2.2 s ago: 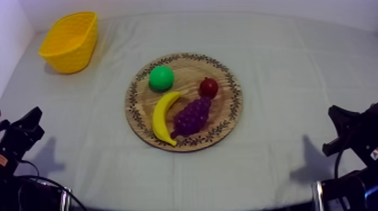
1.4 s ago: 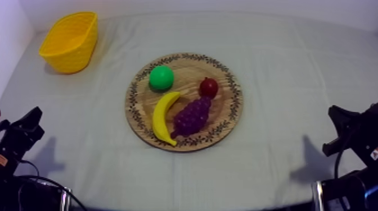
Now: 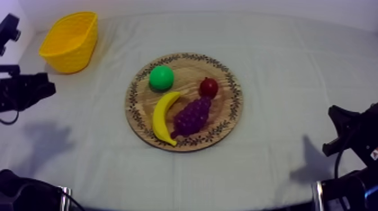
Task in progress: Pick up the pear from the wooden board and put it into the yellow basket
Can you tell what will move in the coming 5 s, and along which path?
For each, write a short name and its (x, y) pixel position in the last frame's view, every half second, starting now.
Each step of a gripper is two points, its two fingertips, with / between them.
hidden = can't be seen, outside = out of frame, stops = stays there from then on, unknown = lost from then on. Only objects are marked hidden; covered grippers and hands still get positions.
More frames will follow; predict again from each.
round green toy fruit: (161, 78) (161, 78) (161, 78) (161, 78) (161, 78) (161, 78) (161, 78) (160, 77) (156, 70) (148, 57) (119, 27)
robot's left gripper: (53, 93)/(53, 93) (77, 73)/(77, 73) (119, 51)/(119, 51) (142, 50)/(147, 50) (130, 53)/(160, 54) (130, 57)/(169, 60) (142, 69)/(178, 74) (145, 80)/(177, 85) (148, 85)/(171, 89) (139, 62)/(164, 65) (112, 30)/(139, 30)

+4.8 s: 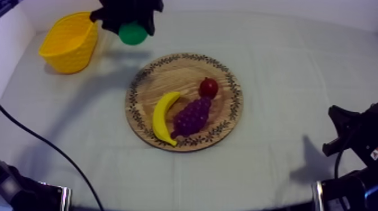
round green toy fruit: (133, 32) (99, 18) (60, 15) (59, 26) (58, 37) (67, 43) (67, 46) stops
robot's left gripper: (123, 39)/(150, 40) (91, 25)/(116, 24) (54, 21)/(75, 18) (46, 28)/(65, 24) (54, 43)/(72, 39) (53, 45)/(77, 40) (48, 43)/(72, 37) (43, 36)/(55, 33) (42, 40)/(43, 40) (36, 47)/(37, 47) (29, 95)/(29, 95)

